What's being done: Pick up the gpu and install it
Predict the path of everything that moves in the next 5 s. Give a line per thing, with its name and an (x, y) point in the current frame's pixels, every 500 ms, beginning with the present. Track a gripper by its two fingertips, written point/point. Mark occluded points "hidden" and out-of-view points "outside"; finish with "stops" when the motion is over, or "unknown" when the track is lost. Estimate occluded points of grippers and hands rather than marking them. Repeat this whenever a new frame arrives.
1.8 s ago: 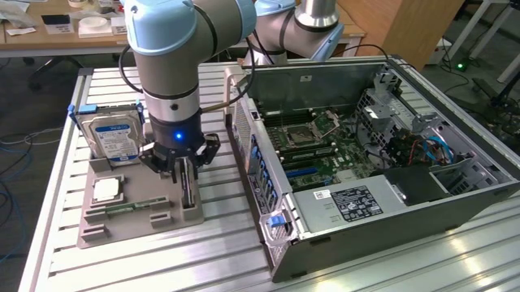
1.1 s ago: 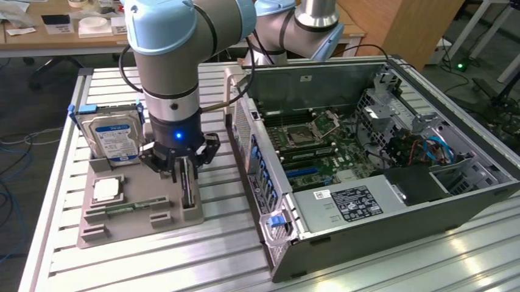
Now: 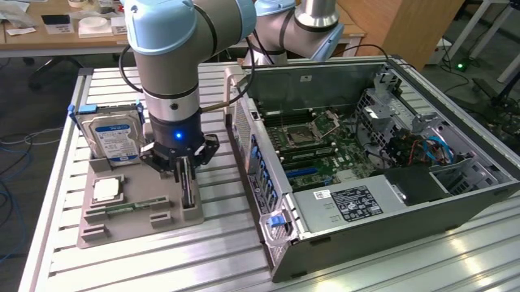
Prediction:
graphics card: (186, 178) (186, 178) (186, 178) (186, 178) (185, 176) (185, 172) (184, 169) (183, 162) (182, 154) (181, 145) (179, 136)
gripper: (192, 177)/(177, 180) (190, 178)/(179, 180) (189, 178)/(180, 180) (189, 178)/(180, 180) (189, 178)/(180, 180) (189, 176)/(179, 178) (188, 170)/(178, 172) (187, 164)/(177, 165) (186, 156)/(176, 158) (185, 148)/(174, 150) (184, 139)/(173, 141)

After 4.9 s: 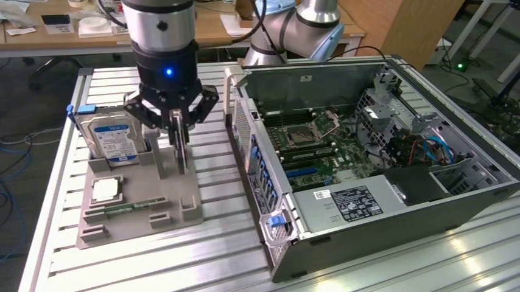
graphics card: (180, 138) (178, 128) (176, 117) (175, 106) (173, 98) (172, 91) (173, 86) (178, 85) (184, 85) (199, 84) (214, 84)
gripper: (185, 141)/(173, 142) (183, 131)/(172, 133) (182, 121)/(170, 123) (181, 111)/(168, 112) (180, 100)/(166, 101) (179, 92)/(165, 93) (179, 92)/(165, 93) (180, 92)/(167, 93) (189, 91)/(176, 92) (203, 90)/(190, 91) (218, 89)/(206, 90)

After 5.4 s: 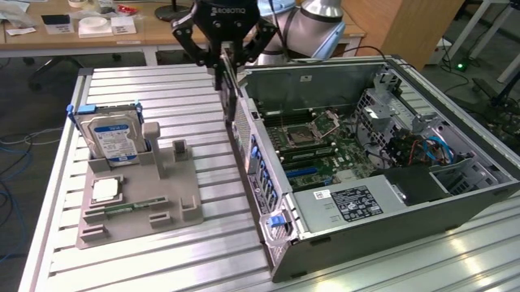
graphics card: (227, 83) (240, 83) (253, 82) (266, 82) (278, 82) (290, 82) (301, 81) (312, 81) (323, 81) (332, 81) (342, 80)
gripper: (230, 88)/(218, 89) (242, 87)/(230, 88) (253, 86)/(242, 87) (266, 86)/(254, 87) (278, 85)/(267, 86) (288, 85)/(278, 86) (297, 85)/(286, 86) (308, 85)/(298, 86) (320, 84)/(310, 85) (331, 84)/(322, 85) (341, 83)/(332, 84)

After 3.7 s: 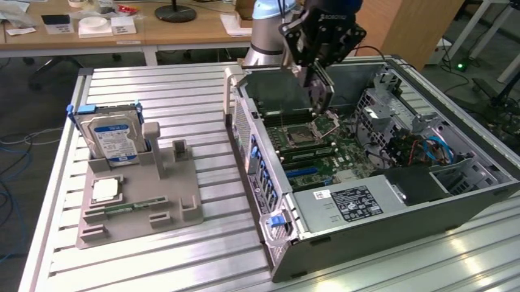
graphics card: (317, 81) (326, 81) (336, 80) (346, 80) (355, 80) (360, 79) stops
gripper: (313, 85)/(303, 85) (325, 84)/(315, 85) (335, 84)/(326, 84) (345, 83)/(336, 84) (355, 83)/(346, 84) (361, 83)/(352, 84) stops

